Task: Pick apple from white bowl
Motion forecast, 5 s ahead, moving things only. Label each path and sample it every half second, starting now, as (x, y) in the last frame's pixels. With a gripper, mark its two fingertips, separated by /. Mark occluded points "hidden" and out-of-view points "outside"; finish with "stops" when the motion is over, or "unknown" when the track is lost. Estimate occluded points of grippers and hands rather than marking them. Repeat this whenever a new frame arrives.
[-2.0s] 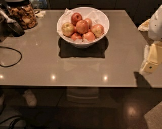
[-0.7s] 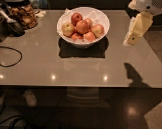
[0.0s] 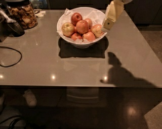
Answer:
robot gripper: (104, 31)/(107, 16) (99, 29)/(102, 15) (93, 28)/(96, 15) (88, 28)/(91, 16) (86, 28)/(89, 16) (86, 27)/(89, 16) (86, 26)/(88, 15) (85, 27)/(87, 16) (84, 28)/(86, 17) (82, 29)/(85, 18) (81, 31)/(84, 20)

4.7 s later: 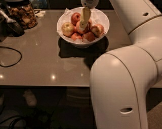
red apple: (82, 27) (82, 27) (82, 27) (82, 27) (82, 27) (82, 27) (82, 27) (82, 27) (82, 27) (84, 23) (85, 19)
robot gripper: (82, 30)/(85, 19) (81, 32)/(84, 21) (81, 34)/(84, 22) (80, 35)/(84, 23) (80, 37)/(83, 25) (80, 38)/(83, 26) (81, 36)/(83, 26) (82, 34)/(83, 25) (82, 34)/(83, 25) (83, 30)/(85, 22) (84, 27)/(85, 18)

